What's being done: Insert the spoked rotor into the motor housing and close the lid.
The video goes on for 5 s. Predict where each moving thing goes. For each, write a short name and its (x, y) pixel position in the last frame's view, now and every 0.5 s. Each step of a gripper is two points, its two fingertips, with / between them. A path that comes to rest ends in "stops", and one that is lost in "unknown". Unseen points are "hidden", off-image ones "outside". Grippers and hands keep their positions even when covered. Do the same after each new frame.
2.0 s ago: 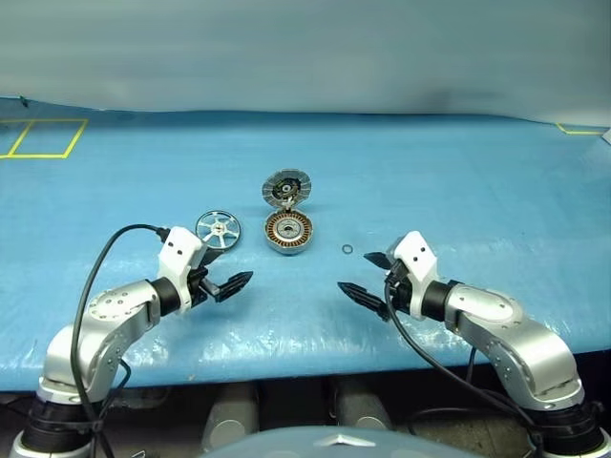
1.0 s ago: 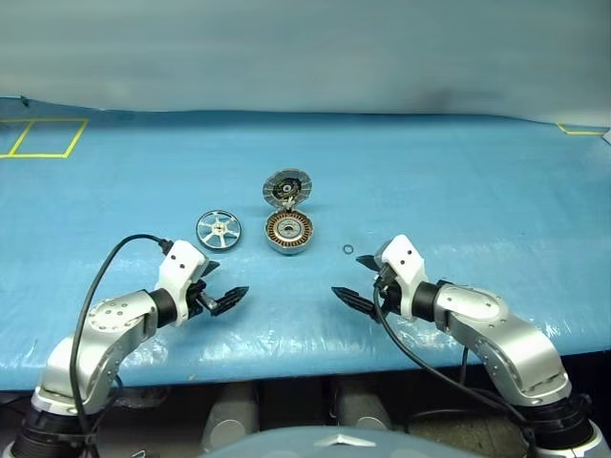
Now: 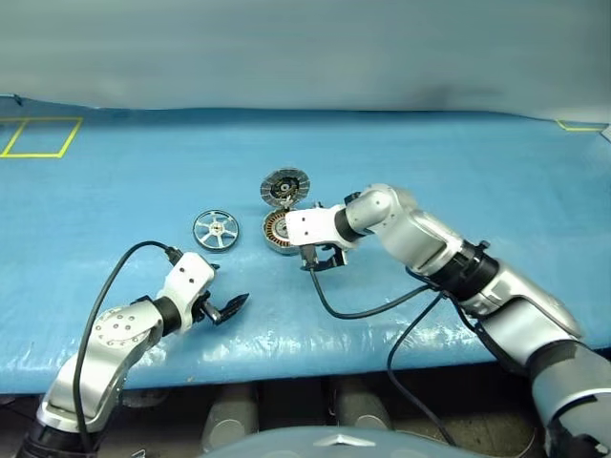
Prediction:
motor housing with copper coils: (287, 232) (287, 232) (287, 232) (287, 238) (283, 264) stops
round metal motor lid: (285, 188) (285, 188) (285, 188) (287, 196) (285, 221) (288, 225) (287, 224) (284, 222) stops
left gripper: (249, 294)/(220, 266) (254, 300)/(225, 272) (256, 299)/(226, 271) (258, 297)/(229, 269) (261, 298)/(232, 269) (264, 298)/(235, 269) (264, 298)/(236, 269) (264, 299)/(236, 270) (266, 297)/(237, 267) stops
right gripper: (301, 268)/(310, 216) (289, 262)/(298, 211) (295, 263)/(302, 212) (290, 259)/(299, 219) (289, 286)/(297, 245) (292, 291)/(300, 250) (297, 284)/(304, 240) (304, 272)/(310, 224) (329, 269)/(347, 243) (333, 252)/(363, 241) (324, 249)/(352, 241)

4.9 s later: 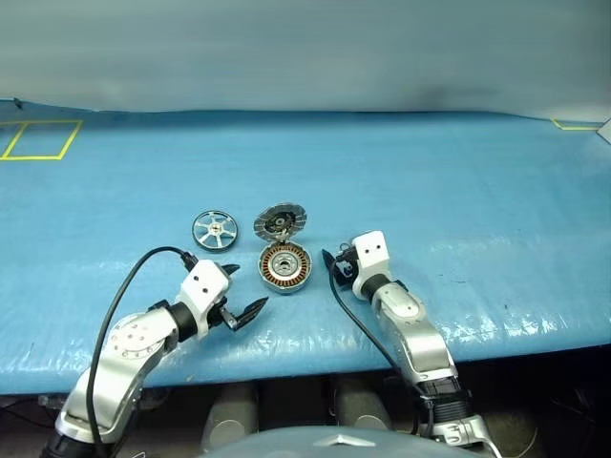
small ring washer: (347, 248) (339, 246) (326, 239) (283, 258) (282, 261) (281, 260) (278, 259) (271, 260) (277, 262) (283, 262) (284, 263)
right gripper: (322, 249)/(352, 240) (331, 246)/(345, 241) (319, 240)/(331, 235) (278, 259)/(288, 254) (277, 264)/(286, 257) (277, 263)/(285, 257) (275, 260)/(283, 256) (267, 261)/(275, 257) (272, 264)/(280, 259) (280, 263)/(287, 258) (282, 262)/(288, 258)

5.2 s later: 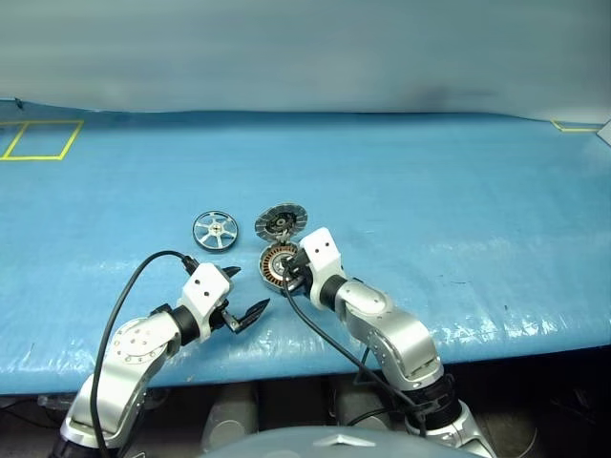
left gripper: (270, 299)/(242, 268) (270, 299)/(242, 269) (270, 298)/(242, 268) (270, 298)/(242, 268) (271, 299)/(243, 269) (264, 295)/(237, 263) (227, 265)/(210, 227) (208, 240)/(199, 200) (207, 231)/(204, 193) (212, 240)/(215, 204) (210, 239)/(216, 208)

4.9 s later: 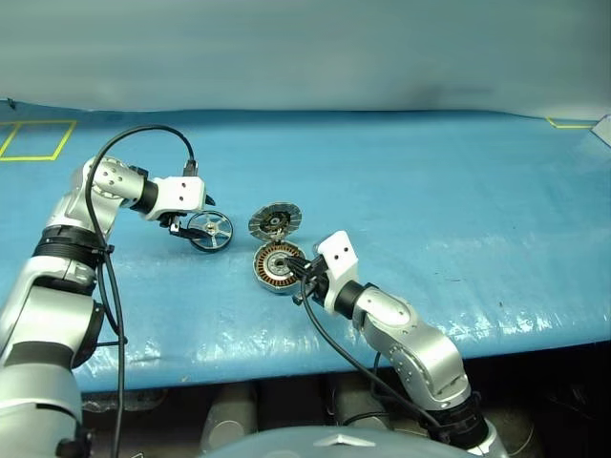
spoked rotor: (212, 232) (211, 232) (207, 233) (204, 233) (206, 229) (207, 267) (259, 266) (272, 258) (277, 259) (274, 258) (279, 261)
left gripper: (211, 236)/(216, 205) (206, 245)/(215, 216) (201, 248)/(212, 220) (203, 242)/(210, 225) (204, 235)/(208, 222) (203, 275)/(210, 256) (252, 275)/(258, 254) (267, 264)/(273, 247) (273, 265)/(278, 248) (270, 264)/(276, 247) (266, 278)/(275, 247)
right gripper: (284, 260)/(286, 257) (283, 258)/(286, 255) (285, 258)/(288, 255) (285, 258)/(288, 255) (284, 258)/(287, 255) (312, 269)/(315, 266) (316, 285)/(319, 282) (312, 289)/(314, 285) stops

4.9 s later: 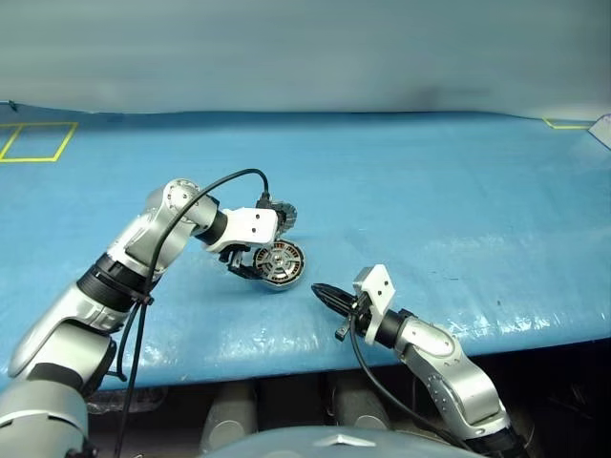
round metal motor lid: (271, 220) (271, 220) (271, 220) (270, 220) (269, 220) (269, 220) (275, 233) (278, 255) (280, 260) stops
left gripper: (264, 278)/(274, 245) (271, 279)/(278, 252) (267, 289)/(267, 281) (245, 286)/(242, 282) (202, 237)/(200, 234) (237, 195)/(235, 191) (272, 221)/(270, 216) (286, 249)/(285, 244) (287, 266)/(286, 262) (274, 255)/(271, 251) (261, 274)/(258, 271)
right gripper: (311, 286)/(313, 283) (314, 284)/(317, 281) (288, 252)/(291, 247) (274, 251)/(277, 247) (278, 260)/(281, 256) (303, 287)/(305, 284) (311, 289)/(315, 286) (314, 289)/(318, 286) (319, 270)/(323, 267) (291, 241)/(314, 226) (262, 261)/(292, 235)

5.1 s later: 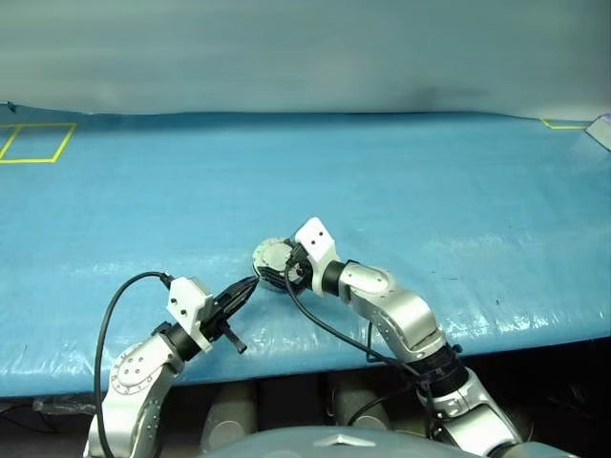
left gripper: (259, 280)/(256, 277) (256, 270)/(253, 267) (248, 260)/(245, 257) (250, 262)/(246, 260) (251, 263)/(248, 260) (251, 264)/(248, 261) (251, 266)/(248, 263) (252, 267)/(249, 264) (251, 262)/(248, 259) (253, 236)/(250, 232) (256, 237)/(254, 233)
right gripper: (257, 268)/(287, 239) (257, 263)/(284, 240) (254, 262)/(278, 243) (252, 261)/(272, 242) (255, 258)/(283, 239) (253, 258)/(279, 239) (251, 257)/(273, 240) stops

